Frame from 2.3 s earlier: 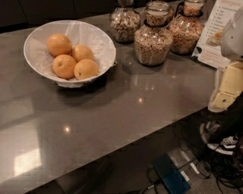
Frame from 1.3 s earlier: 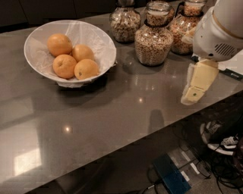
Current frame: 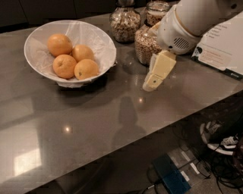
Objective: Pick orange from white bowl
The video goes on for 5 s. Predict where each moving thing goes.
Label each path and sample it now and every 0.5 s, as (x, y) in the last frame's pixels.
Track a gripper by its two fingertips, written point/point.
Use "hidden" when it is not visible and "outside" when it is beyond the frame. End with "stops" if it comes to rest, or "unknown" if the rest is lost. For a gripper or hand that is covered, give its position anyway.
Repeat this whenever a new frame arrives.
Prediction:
robot gripper: (146, 89)/(148, 32) (129, 82)/(134, 30) (121, 79)/(128, 29) (116, 79)/(124, 30) (107, 78)/(117, 32) (94, 77)/(107, 33) (86, 77)/(100, 34) (84, 76)/(99, 35) (80, 74)/(97, 36) (79, 70)/(94, 38) (78, 71)/(93, 42)

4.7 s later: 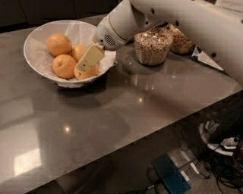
robot gripper: (78, 69)/(93, 39) (78, 72)/(94, 44) (78, 72)/(94, 45) (78, 70)/(93, 46) (77, 72)/(93, 49) (76, 75)/(92, 52) (75, 78)/(90, 56) (75, 78)/(90, 57) (76, 79)/(90, 59) stops

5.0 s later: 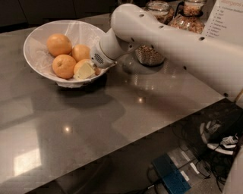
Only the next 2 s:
orange: (86, 70) (85, 68) (84, 63) (81, 56) (78, 50)
robot gripper: (76, 79)/(90, 61) (76, 77)/(88, 59) (74, 72)/(87, 54) (74, 66)/(86, 46) (73, 61)/(84, 39)

